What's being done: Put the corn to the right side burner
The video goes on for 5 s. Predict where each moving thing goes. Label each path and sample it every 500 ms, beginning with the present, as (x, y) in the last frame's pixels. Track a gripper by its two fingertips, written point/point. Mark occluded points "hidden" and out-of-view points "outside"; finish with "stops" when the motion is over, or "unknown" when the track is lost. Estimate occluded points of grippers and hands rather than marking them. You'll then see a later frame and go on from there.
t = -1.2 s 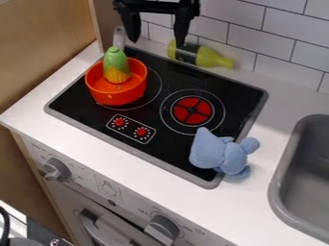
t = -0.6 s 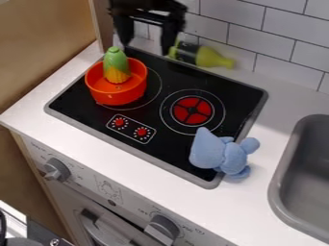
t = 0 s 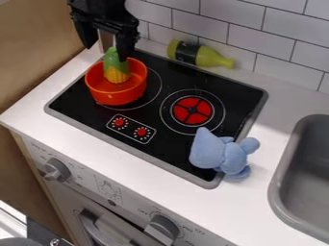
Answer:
toy corn with green husk: (117, 65) (117, 65) (117, 66) (119, 66) (127, 59) (154, 66) (179, 75) (195, 87) (196, 94) (196, 97) (195, 99)
black robot gripper: (88, 48)/(123, 62) (95, 60)/(128, 73) (104, 70)/(131, 81) (105, 71)/(133, 80) (112, 65)/(142, 72) (139, 73)/(171, 79) (163, 83)/(196, 88) (180, 96)/(212, 101) (178, 102)/(213, 107) (171, 103)/(214, 109) (158, 87)/(206, 92)

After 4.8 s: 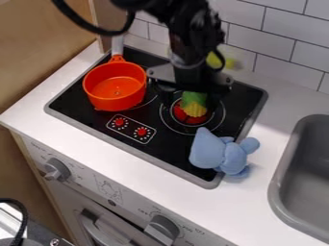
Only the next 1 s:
black robot gripper: (167, 104)/(214, 110) (146, 61)/(195, 65) (108, 39)/(153, 46)

